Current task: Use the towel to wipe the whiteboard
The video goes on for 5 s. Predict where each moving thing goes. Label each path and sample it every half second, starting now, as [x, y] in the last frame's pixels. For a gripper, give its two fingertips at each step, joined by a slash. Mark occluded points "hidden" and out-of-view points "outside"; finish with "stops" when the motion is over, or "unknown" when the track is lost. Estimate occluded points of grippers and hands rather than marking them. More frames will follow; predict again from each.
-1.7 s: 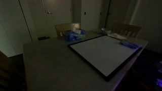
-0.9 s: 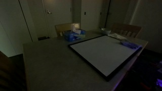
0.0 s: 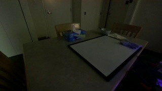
gripper: [130, 2]/[127, 4] [126, 4]/[123, 6] [126, 6]/[123, 8] [129, 12]/[128, 13] [139, 17]/[138, 19] [139, 21]/[139, 22] [137, 24]/[136, 26] [136, 31]/[136, 34] [136, 37]/[136, 40] [136, 38]/[135, 40] [131, 36]/[130, 38]

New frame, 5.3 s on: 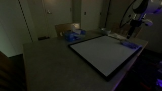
blue towel: [131, 45] [131, 45] [131, 45] [130, 44] [130, 44] [128, 43] [126, 43] [123, 42] [120, 40] [117, 39] [114, 38]
gripper: [129, 36]/[128, 38] [129, 40]/[127, 42] [130, 42]/[128, 44] [129, 43]/[128, 44] [128, 43]/[127, 43] [127, 43]/[126, 43] [124, 42]/[124, 43] [121, 41]/[121, 41] [118, 40]/[118, 40] [115, 38]/[115, 39] [112, 37]/[111, 38]

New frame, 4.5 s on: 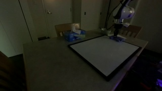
blue towel: [117, 39] [115, 38] [112, 38] [110, 37] [109, 38] [108, 38] [108, 38] [109, 39] [111, 40] [112, 40] [114, 41]
gripper: [115, 38]/[115, 39] [112, 37]/[111, 38] [110, 37]/[110, 37] [108, 37]/[108, 37] [107, 37]/[107, 38] [106, 38]/[105, 38] [106, 38]/[105, 38] [107, 38]/[107, 38] [107, 38]/[107, 38] [109, 40]/[108, 40] [112, 41]/[112, 41]

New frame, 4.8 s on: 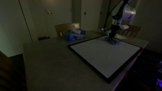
blue towel: [113, 41] [116, 42] [119, 43] [122, 44] [125, 46] [128, 47] [129, 47] [130, 47] [130, 48] [130, 48] [131, 49]
gripper: [111, 41]/[110, 41] [114, 42]/[113, 42] [116, 43]/[116, 43] [121, 44]/[120, 44] [124, 46]/[124, 46] [126, 46]/[125, 47] [126, 46]/[126, 47] [128, 47]/[127, 47] [128, 47]/[127, 47] [127, 48]/[126, 48] [128, 49]/[127, 49]

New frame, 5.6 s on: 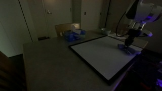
blue towel: [129, 50] [126, 49] [122, 47] [117, 45] [115, 43] [113, 42] [111, 41] [109, 41] [107, 40] [105, 40] [104, 40]
black-framed whiteboard: [108, 54] [108, 54] [108, 54] [107, 54] [107, 53] [106, 53] stops
gripper: [126, 49]/[125, 49] [123, 49]/[123, 49] [119, 47]/[119, 47] [116, 45]/[115, 45] [113, 43]/[113, 43] [111, 42]/[111, 42] [109, 41]/[109, 41] [107, 40]/[106, 40] [105, 39]/[105, 40] [104, 39]/[103, 40] [101, 39]/[101, 40]

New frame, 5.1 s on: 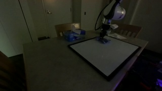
blue towel: [103, 40] [105, 42] [108, 43] [109, 44] [109, 44] [112, 46] [120, 49] [125, 51] [121, 49] [118, 51] [118, 52]
gripper: [102, 40]/[101, 40] [103, 41]/[103, 41] [106, 43]/[106, 43] [107, 44]/[107, 44] [107, 44]/[107, 44] [110, 45]/[109, 46] [118, 49]/[117, 49] [122, 50]/[121, 51] [118, 48]/[117, 49] [116, 50]/[115, 50] [116, 51]/[115, 51]

